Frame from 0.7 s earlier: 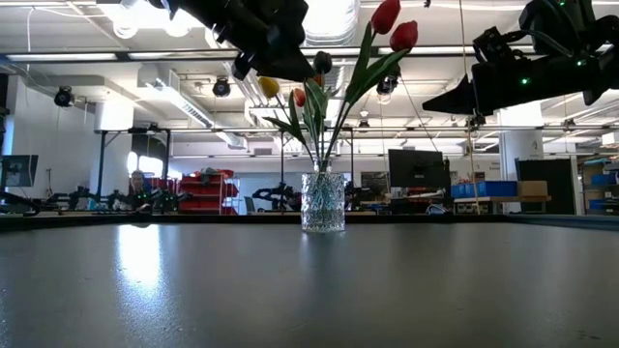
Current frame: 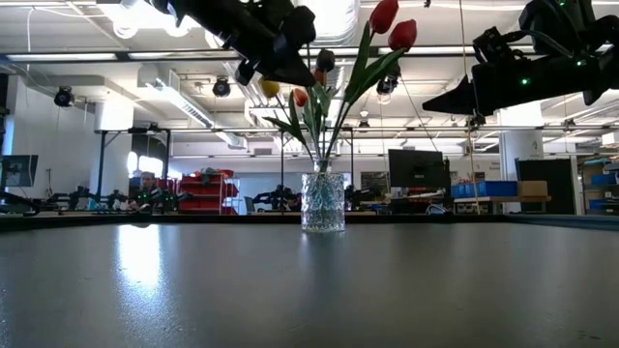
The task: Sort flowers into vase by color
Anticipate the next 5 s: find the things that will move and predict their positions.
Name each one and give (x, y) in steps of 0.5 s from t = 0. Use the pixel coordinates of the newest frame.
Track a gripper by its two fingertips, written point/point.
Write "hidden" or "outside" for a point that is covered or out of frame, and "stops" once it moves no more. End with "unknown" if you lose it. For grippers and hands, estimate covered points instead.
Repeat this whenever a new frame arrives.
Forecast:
clear textured glass vase: (323, 199) (341, 199) (359, 198) (363, 198) (363, 198) (363, 198) (351, 199) (333, 199) (327, 199) stops
black tulip with long bud: (313, 91) (328, 94) (342, 96) (344, 98) (344, 98) (344, 98) (332, 98) (314, 100) (309, 102) stops
black tulip with round bud: (323, 123) (335, 122) (347, 121) (349, 121) (349, 121) (349, 121) (340, 121) (327, 122) stops
red tulip with long bud: (353, 88) (371, 94) (389, 99) (393, 101) (393, 101) (393, 101) (381, 101) (364, 100) (359, 97) stops
red tulip with round bud: (359, 99) (375, 105) (391, 111) (395, 112) (395, 112) (395, 112) (383, 112) (366, 111) (362, 108) stops
left gripper: (315, 81)/(312, 85) (318, 82)/(312, 89) (321, 83)/(312, 92) (309, 101)/(300, 107) (281, 104)/(277, 109) (252, 103)/(250, 108) (247, 114)/(245, 118) (249, 122)/(246, 125) (249, 120)/(246, 124) (245, 116)/(242, 120) (225, 108)/(222, 113)
right gripper: (422, 104)/(424, 108) (422, 104)/(424, 108) (422, 104)/(424, 108) (423, 111)/(425, 115) (423, 137)/(425, 141) (403, 177)/(406, 180) (375, 204)/(377, 207) (351, 212)/(353, 216) (351, 196)/(353, 200) (379, 172)/(382, 176) (425, 140)/(427, 144)

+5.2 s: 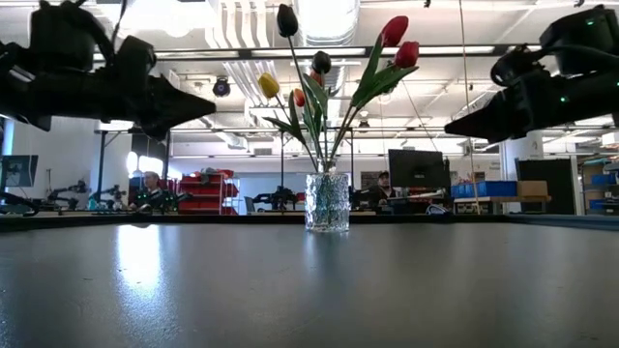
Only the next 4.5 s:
left gripper: (217, 105)/(215, 110) (200, 107)/(198, 112) (182, 108)/(180, 113) (170, 104)/(168, 109) (169, 102)/(167, 106) (173, 115)/(171, 118) (173, 123)/(171, 127) (174, 129)/(172, 133) stops
right gripper: (444, 127)/(446, 131) (451, 121)/(453, 126) (457, 116)/(459, 120) (465, 108)/(467, 112) (469, 106)/(471, 110) (467, 115)/(469, 119) stops

